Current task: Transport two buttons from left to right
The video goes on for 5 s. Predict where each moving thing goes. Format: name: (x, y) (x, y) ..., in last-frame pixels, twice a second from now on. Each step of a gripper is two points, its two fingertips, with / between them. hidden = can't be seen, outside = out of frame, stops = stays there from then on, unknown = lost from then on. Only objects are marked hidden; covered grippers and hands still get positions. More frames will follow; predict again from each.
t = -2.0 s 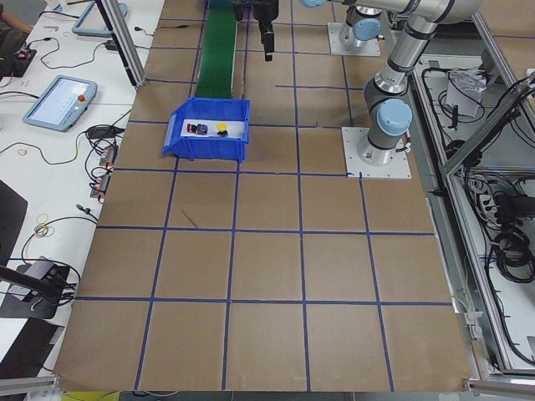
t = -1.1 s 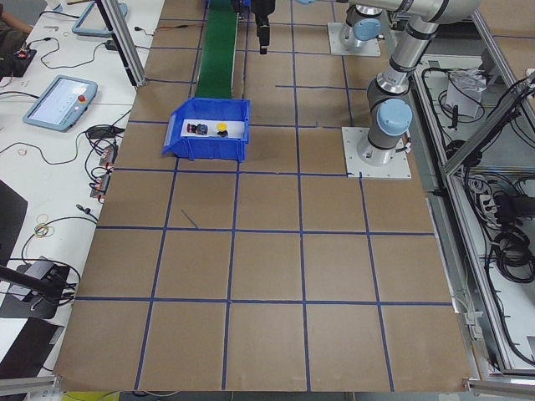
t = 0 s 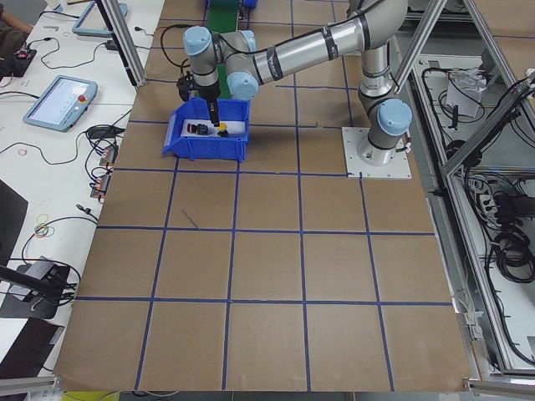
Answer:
yellow push button: (222, 129) (222, 129) (222, 129) (222, 129) (222, 129) (220, 124) (218, 116) (217, 85) (213, 69) (210, 73) (208, 81)
robot's left gripper: (217, 127)/(215, 111) (222, 130)/(219, 114) (223, 132)/(222, 116) (221, 133)/(219, 117) (221, 134)/(220, 119) (221, 130)/(220, 122) (218, 116)/(217, 108) (217, 83)/(216, 76) (215, 65)/(213, 57) (208, 76)/(206, 68) (207, 80)/(205, 72)

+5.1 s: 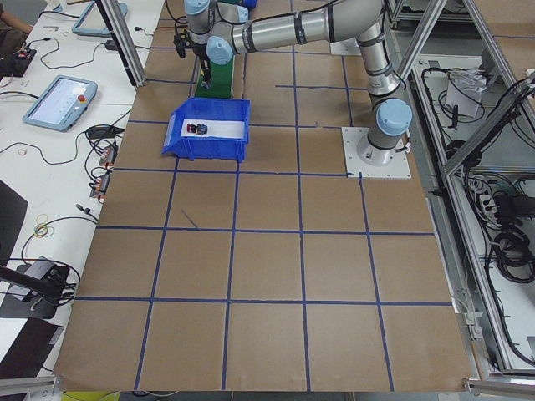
yellow push button: (207, 82) (208, 81) (208, 80) (208, 79) hidden hidden hidden hidden (209, 67) stops
robot's left gripper: (207, 80)/(205, 72) (207, 82)/(204, 72) (206, 78)/(202, 61) (195, 89)/(192, 70) (193, 112)/(192, 93) (192, 122)/(191, 106) (196, 128)/(196, 115) (198, 135)/(198, 122) (199, 137)/(199, 124) stops

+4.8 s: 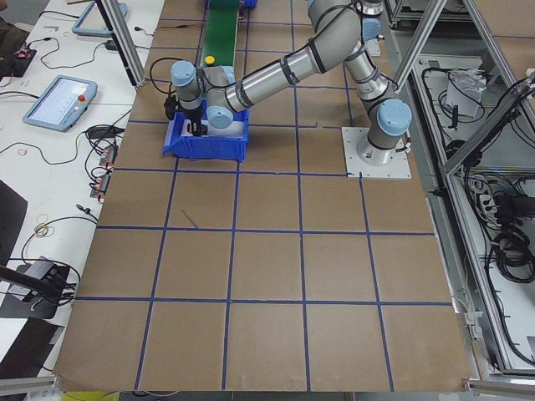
yellow push button: (210, 64) hidden hidden hidden (211, 56) (211, 55) (211, 53) hidden hidden hidden hidden
red push button: (197, 129) (196, 124) (194, 119) (196, 108) (197, 102) (198, 91) (200, 80) (206, 80) (210, 83) stops
robot's left gripper: (199, 139)/(199, 127) (199, 137)/(198, 128) (196, 127)/(195, 119) (199, 115)/(198, 107) (201, 109)/(200, 100) (201, 93)/(200, 85) (204, 82)/(203, 74) (209, 87)/(208, 80) (213, 91)/(212, 83) (211, 89)/(210, 73) (211, 83)/(212, 66)

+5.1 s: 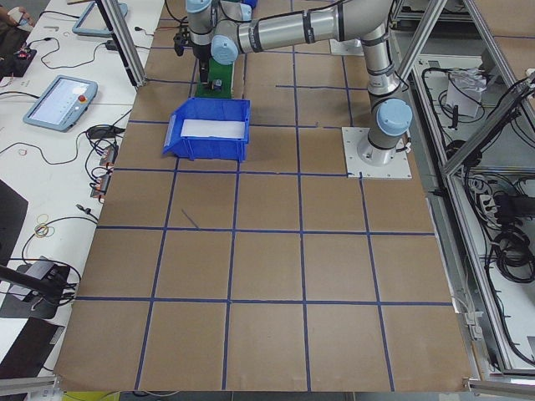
yellow push button: hidden hidden (213, 42) (214, 40) (214, 38) (215, 36) (215, 34) (215, 32) (215, 31) stops
red push button: (212, 84) (213, 82) (213, 79) (214, 76) (214, 74) (214, 72) (214, 69) (215, 67) (215, 65) stops
robot's left gripper: (213, 82)/(214, 65) (231, 71)/(231, 54) (234, 69)/(233, 52) (236, 64)/(237, 45) (239, 67)/(240, 48) (239, 68)/(240, 49) (239, 67)/(241, 48) (241, 62)/(244, 44) (242, 60)/(245, 44) (239, 66)/(241, 48) (239, 67)/(241, 49)
robot's right gripper: outside outside outside outside outside outside (223, 4)/outside (226, 5)/outside (226, 5)/outside (221, 2)/outside outside

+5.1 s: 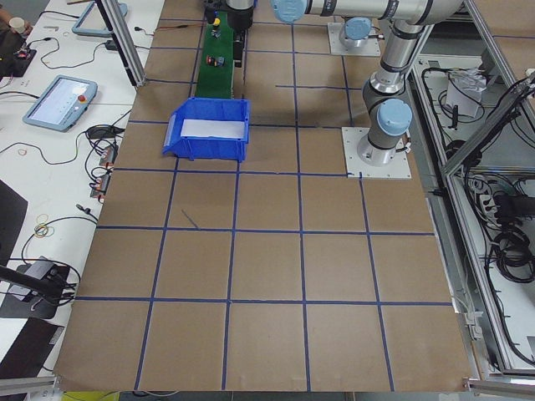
red push button: (216, 61) (216, 59) (216, 57) (216, 55) (216, 52) (217, 51) (217, 49) (217, 47) (217, 45) stops
robot's right gripper: outside (210, 6)/outside (210, 19)/(214, 10) (212, 26)/(215, 16) (214, 21)/(216, 14) (211, 7)/(213, 1) outside outside outside outside outside

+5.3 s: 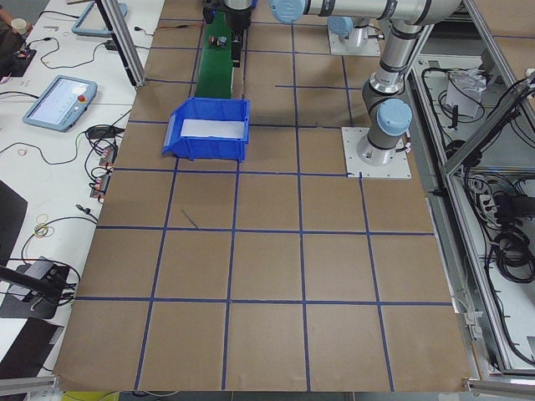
red push button: (218, 40) (218, 38) (218, 37) (219, 35) (219, 33) (219, 32) (220, 30) (220, 28) (220, 26) stops
robot's right gripper: outside outside outside (217, 5)/outside (218, 8)/outside (218, 9)/outside (219, 11)/(218, 0) (218, 13)/(220, 3) (219, 24)/(220, 13) (219, 29)/(220, 19) (220, 29)/(220, 23)

